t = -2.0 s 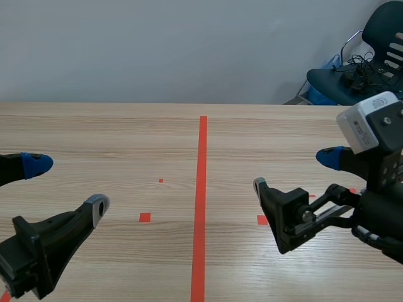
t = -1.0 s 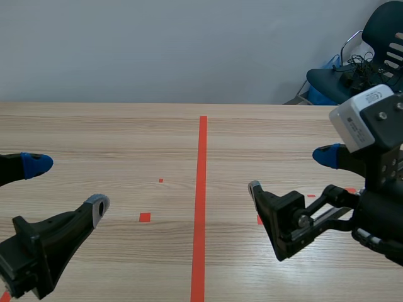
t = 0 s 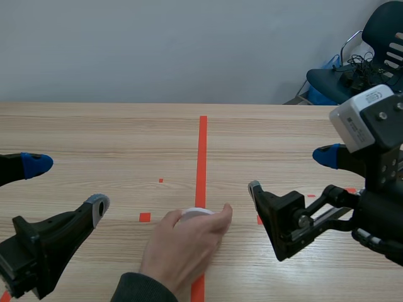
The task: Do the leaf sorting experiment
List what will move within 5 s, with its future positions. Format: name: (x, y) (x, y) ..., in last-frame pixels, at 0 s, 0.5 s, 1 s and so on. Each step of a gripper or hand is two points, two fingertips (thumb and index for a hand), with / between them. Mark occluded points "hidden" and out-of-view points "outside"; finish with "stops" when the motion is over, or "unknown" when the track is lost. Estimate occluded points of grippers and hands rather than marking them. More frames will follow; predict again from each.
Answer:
small white card with broad leaf: (201, 223) (202, 223) (202, 223) (202, 223) (202, 223) (200, 220) (222, 201) (324, 153) (374, 164) (373, 178) (372, 181)
robot's right gripper: (261, 181)/(321, 155) (261, 187)/(320, 161) (227, 216)/(272, 183) (204, 239)/(245, 207) (196, 223)/(230, 193) (207, 218)/(217, 209) (210, 208)/(213, 205) (331, 133)/(336, 132) (386, 163)/(391, 164) (386, 157)/(396, 156) (369, 151)/outside

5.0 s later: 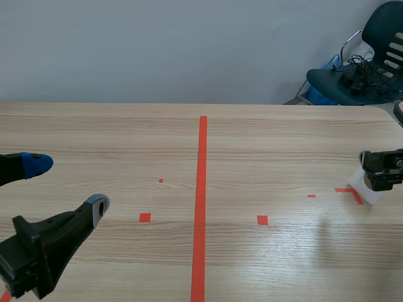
large white card with branched leaf: hidden (104, 299) (195, 205) (193, 199) (191, 194) (191, 194) (191, 194) (190, 193) (188, 193) (55, 116) (1, 170)
human hand: outside outside (200, 213)/(187, 196) (153, 248)/(140, 230) (107, 282)/(93, 264) outside outside outside outside outside outside
robot's left gripper: (50, 166)/(100, 197) (50, 166)/(100, 197) (50, 166)/(100, 197) (50, 165)/(100, 197) (57, 152)/(106, 183) (107, 197)/(147, 226) (159, 197)/(197, 224) (182, 187)/(203, 200) (187, 189)/(188, 189) (57, 114)/(58, 114) outside
robot's right gripper: (369, 151)/outside (352, 102)/(401, 84) (297, 167)/(336, 127) (277, 192)/(318, 146) (276, 189)/(318, 143) (276, 189)/(318, 143) (279, 184)/(322, 141) stops

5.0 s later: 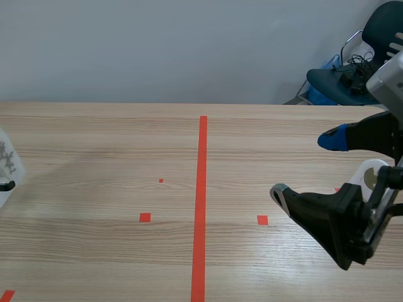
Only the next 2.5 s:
large white card with branched leaf: (1, 170) (1, 182) (1, 185) (1, 185) hidden hidden
robot's left gripper: outside outside outside outside/(27, 111) (8, 111)/(63, 141) (8, 113)/(62, 142)
robot's right gripper: (279, 184)/(323, 141) (279, 184)/(323, 141) (279, 183)/(323, 141) (279, 183)/(323, 141) (275, 166)/(319, 129) (357, 163)/outside

